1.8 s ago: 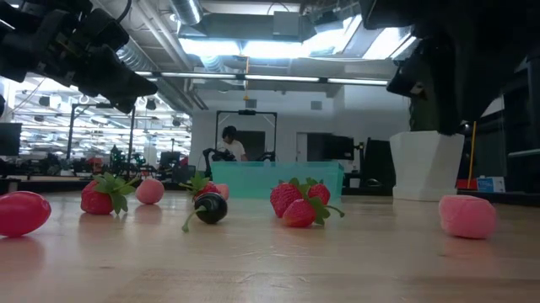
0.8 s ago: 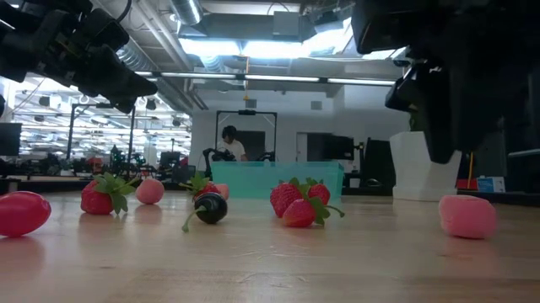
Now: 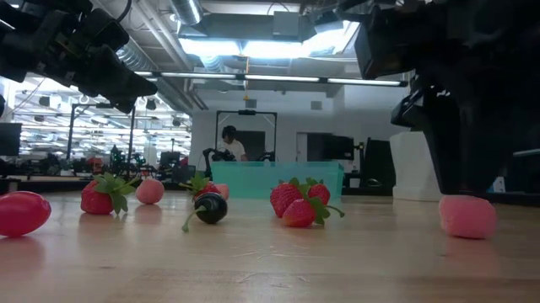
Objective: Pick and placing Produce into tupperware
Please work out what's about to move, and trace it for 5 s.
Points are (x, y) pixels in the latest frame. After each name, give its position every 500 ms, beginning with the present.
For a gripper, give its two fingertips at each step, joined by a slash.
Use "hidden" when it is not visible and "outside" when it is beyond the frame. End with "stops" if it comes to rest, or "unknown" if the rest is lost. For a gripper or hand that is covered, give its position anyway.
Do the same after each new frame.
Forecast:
pink toy peach: (467, 216) (472, 215) (462, 218) (456, 221) (454, 221) (453, 219) (422, 160) (405, 104) (393, 53) (407, 39) (386, 66)
robot's right gripper: (473, 198)/(450, 201) (484, 209)/(458, 211) (475, 223)/(449, 223) (478, 275)/(451, 266) (471, 274)/(448, 266) (462, 258)/(448, 255) (426, 182)/(416, 184) (393, 115)/(388, 118) (390, 61)/(386, 68) (398, 42)/(393, 49) (377, 62)/(375, 67)

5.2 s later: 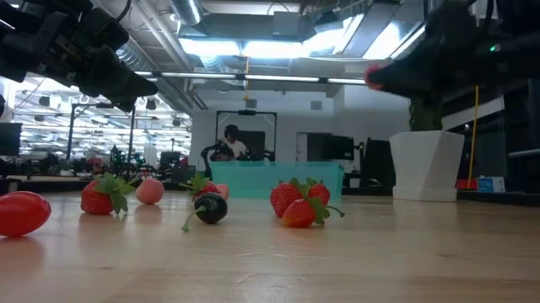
pink toy peach: (378, 77) (354, 97) (332, 108) (323, 126) (314, 145) hidden hidden hidden hidden hidden hidden
robot's right gripper: (367, 84)/(367, 88) (345, 103)/(348, 104) (324, 115)/(327, 117) (312, 138)/(315, 139) (311, 153)/(312, 154) (312, 175)/(314, 176) (312, 175)/(315, 176) (310, 174)/(316, 177) (310, 174)/(316, 177) (312, 176)/(318, 178) (316, 182)/(324, 184)

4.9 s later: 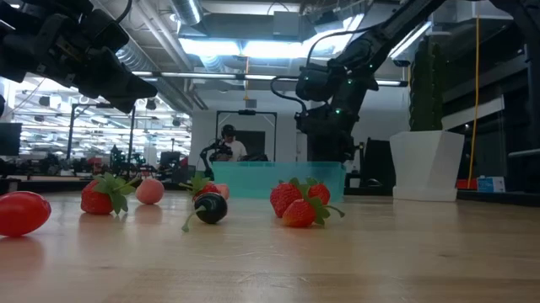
robot's right gripper: (314, 182)/(322, 184) (309, 163)/(320, 167) (295, 122)/(303, 128) (318, 76)/(321, 90) (348, 69)/(341, 89) (354, 79)/(346, 98) (347, 64)/(339, 84) (333, 94)/(334, 111) (307, 138)/(315, 144) (313, 161)/(322, 163) (312, 181)/(320, 180)

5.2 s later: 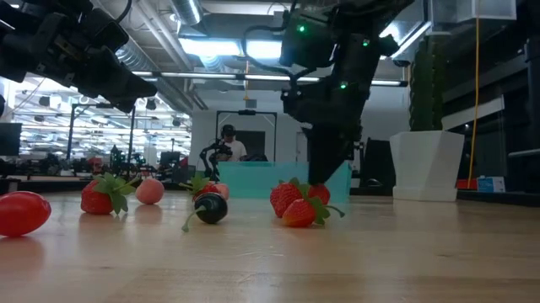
red strawberry: (317, 194) (321, 197) (321, 196) (322, 196) (321, 196) (318, 176) (316, 137) (328, 111) (343, 97) (345, 89) (344, 89)
robot's right gripper: (311, 188)/(320, 187) (310, 202)/(320, 200) (319, 205)/(327, 202) (320, 205)/(326, 203) (320, 204)/(325, 203) (317, 190)/(322, 190) (314, 143)/(318, 146) (337, 117)/(341, 122) (340, 103)/(341, 112) (342, 91)/(340, 100) (339, 87)/(338, 96)

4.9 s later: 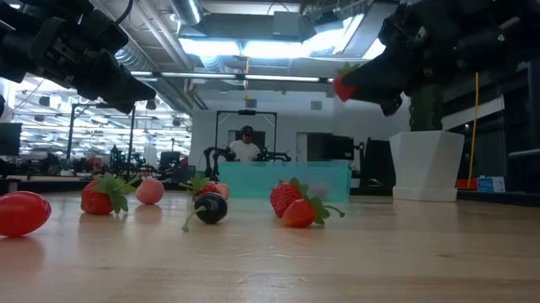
red strawberry: (346, 85) (338, 104) (330, 123) (324, 141) (321, 157) (318, 171) (316, 180) (316, 183) (313, 186) stops
robot's left gripper: (154, 95)/(154, 95) (153, 95)/(153, 95) (155, 96)/(155, 96) (155, 97)/(155, 97) (155, 97)/(155, 97) (155, 97)/(155, 97) (154, 98)/(154, 98) (154, 98)/(154, 98) (155, 98)/(155, 98) (159, 87)/(159, 87) (160, 73)/(160, 73)
robot's right gripper: (341, 86)/(339, 95) (337, 99)/(340, 106) (325, 131)/(332, 134) (321, 141)/(328, 143) (322, 164)/(328, 165) (312, 173)/(318, 174) (313, 180)/(318, 180) (311, 180)/(320, 180) (312, 180)/(320, 180) (302, 137)/(308, 139) (321, 89)/(323, 97)

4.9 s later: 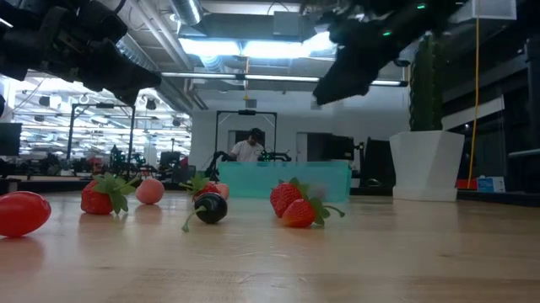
robot's left gripper: (159, 81)/(159, 81) (157, 63)/(157, 63) (154, 60)/(154, 60) (154, 61)/(154, 61) (153, 63)/(153, 63) (153, 65)/(153, 65) (152, 68)/(152, 68) (151, 69)/(151, 69) stops
robot's right gripper: (315, 98)/(318, 105) (340, 66)/(336, 78) (352, 67)/(345, 81) (356, 71)/(349, 88) (361, 105)/(354, 120) (326, 148)/(325, 155) (304, 164)/(300, 164) (296, 186)/(294, 184) (290, 196)/(289, 193) (287, 194)/(286, 192) (286, 207)/(285, 204)

